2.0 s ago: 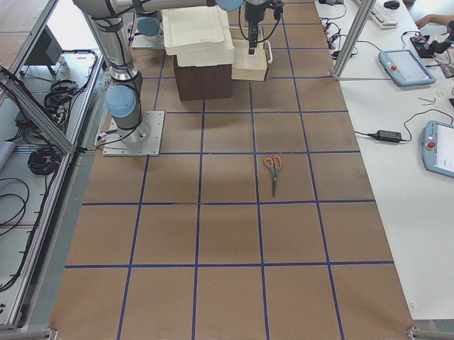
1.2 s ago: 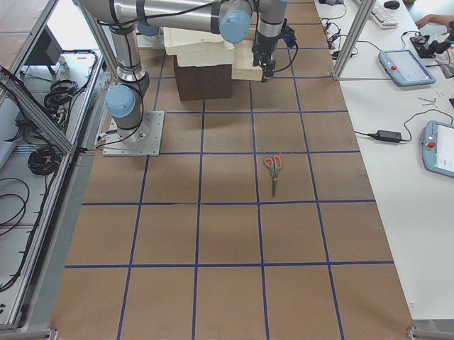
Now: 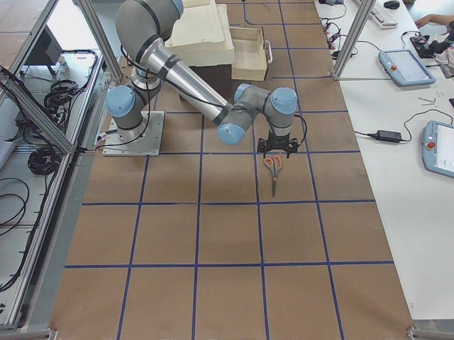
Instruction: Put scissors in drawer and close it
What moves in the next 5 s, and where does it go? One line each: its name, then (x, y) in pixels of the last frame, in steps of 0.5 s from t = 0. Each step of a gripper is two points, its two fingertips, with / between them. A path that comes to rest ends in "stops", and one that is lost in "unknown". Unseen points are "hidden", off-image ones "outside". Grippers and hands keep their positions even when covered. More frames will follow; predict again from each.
orange-handled scissors: (274, 174) (274, 174) (274, 174) (274, 174) (275, 174) (276, 173) (278, 156) (281, 129) (279, 99) (273, 77) (266, 60)
robot's right gripper: (265, 155)/(287, 156) (267, 168)/(288, 166) (266, 172)/(287, 170) (266, 175)/(285, 172) (267, 175)/(283, 173) (272, 175)/(278, 175) (278, 167)/(284, 166) (279, 134)/(286, 133) (276, 100)/(283, 100) (271, 73)/(278, 72) (263, 54)/(270, 53)

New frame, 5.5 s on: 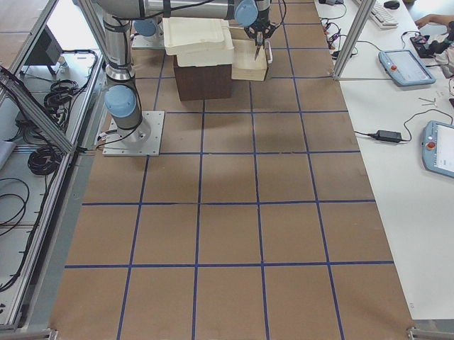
orange-handled scissors: (259, 42) (252, 44) (249, 46) (248, 47) (247, 49) (246, 52) stops
robot's right gripper: (257, 44)/(263, 44) (251, 45)/(257, 45) (247, 46)/(253, 47) (246, 48)/(251, 49) (243, 51)/(248, 52) (242, 52)/(248, 53) (242, 47)/(254, 49) (249, 44)/(265, 47) (251, 44)/(266, 53) (253, 48)/(262, 60) (253, 49)/(258, 62)

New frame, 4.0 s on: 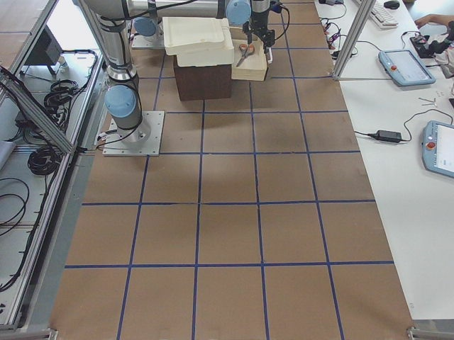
robot's right gripper: (251, 44)/(266, 53) (253, 49)/(262, 61) (253, 49)/(257, 62) (252, 52)/(255, 65) (252, 52)/(254, 66) (251, 49)/(251, 62) (248, 45)/(249, 59) stops

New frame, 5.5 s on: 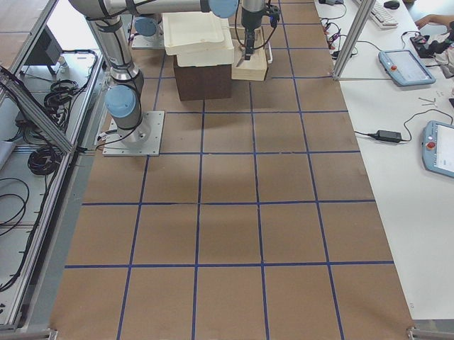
orange-handled scissors: (245, 55) (245, 55) (245, 55) (245, 55) (245, 55) (245, 55) (244, 55) (243, 55) (243, 55) (239, 55) (235, 55)
wooden drawer with white handle: (250, 54) (250, 54) (250, 54) (250, 54) (250, 54) (250, 54) (249, 54) (248, 53) (248, 53) (244, 53) (240, 52)
robot's left gripper: outside/(244, 4) outside/(250, 5) outside/(261, 8) (271, 9)/(274, 16) (276, 18)/(280, 25) (271, 24)/(274, 30) (263, 25)/(267, 31) (258, 26)/(262, 32) (254, 24)/(258, 30) (248, 21)/(252, 28) (245, 23)/(249, 29)

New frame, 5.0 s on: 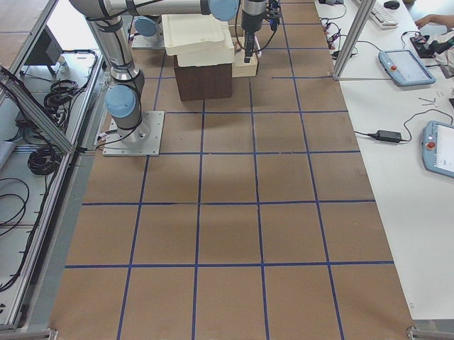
wooden drawer with white handle: (240, 52) (237, 52) (234, 52) (231, 52) (230, 52) (227, 52) (225, 52) (224, 52) (224, 52) stops
robot's left gripper: (245, 23)/(249, 29) (244, 22)/(248, 28) (239, 21)/(244, 28) (237, 20)/(241, 27) (235, 21)/(239, 27) (233, 22)/(237, 29) (231, 23)/(235, 30) (231, 22)/(235, 29) (233, 22)/(237, 29) (228, 21)/(232, 28) (227, 21)/(231, 28)

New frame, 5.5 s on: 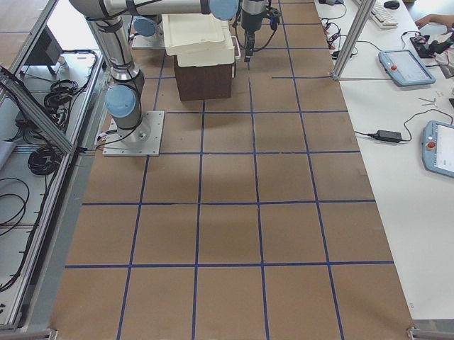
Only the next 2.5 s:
robot's left gripper: (232, 19)/(236, 25) (246, 1)/(249, 10) outside/(256, 4) outside/(256, 3) outside/(250, 3) outside/(248, 2)

